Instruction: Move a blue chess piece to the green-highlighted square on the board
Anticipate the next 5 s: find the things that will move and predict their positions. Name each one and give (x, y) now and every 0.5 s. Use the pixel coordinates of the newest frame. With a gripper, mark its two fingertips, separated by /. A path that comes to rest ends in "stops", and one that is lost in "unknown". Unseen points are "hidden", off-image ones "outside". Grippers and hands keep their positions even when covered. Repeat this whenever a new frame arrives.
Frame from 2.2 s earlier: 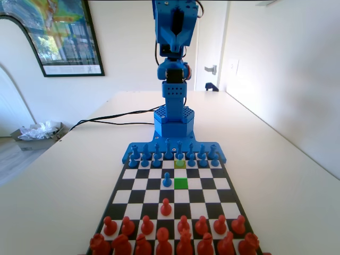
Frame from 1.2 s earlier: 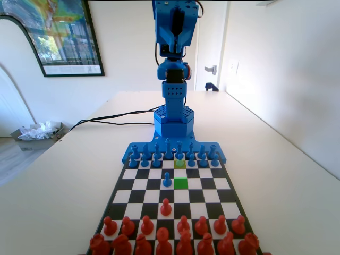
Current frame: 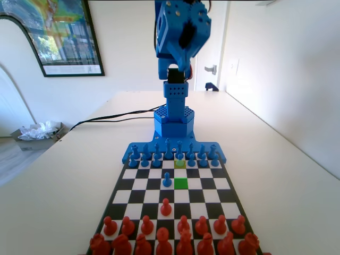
gripper: (180, 95)/(180, 95) (170, 104)/(170, 104) (168, 122)/(168, 122) (166, 149)/(168, 147) (168, 159)/(171, 157) (175, 161)/(177, 159) (177, 163)/(179, 161) (177, 165)/(179, 163) (177, 168)/(179, 165) (178, 171)/(180, 167) (177, 171)/(179, 168)

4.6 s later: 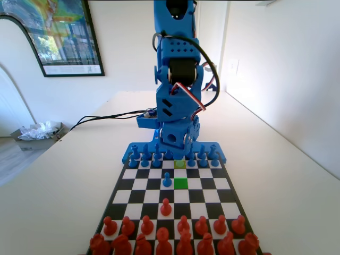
blue pawn: (180, 161) (180, 161) (180, 161) (179, 156) (180, 162) (181, 170) (182, 177) stops
gripper: (178, 170)/(180, 167) (177, 172)/(179, 168) (178, 171)/(178, 170) (176, 167)/(177, 166) (176, 170)/(176, 169) (179, 183)/(181, 182) (180, 192)/(181, 191) (177, 193)/(178, 192) (178, 195)/(180, 193) (176, 188)/(181, 183) (174, 179)/(174, 179)

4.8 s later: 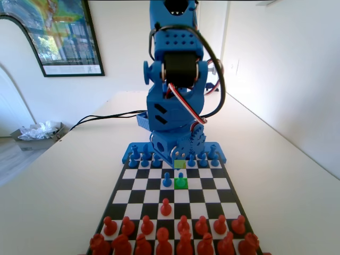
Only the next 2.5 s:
gripper: (174, 183)/(175, 183) (174, 166)/(174, 166) (169, 93)/(169, 93) (171, 58)/(171, 58) (172, 68)/(173, 68) (169, 68)/(169, 68)

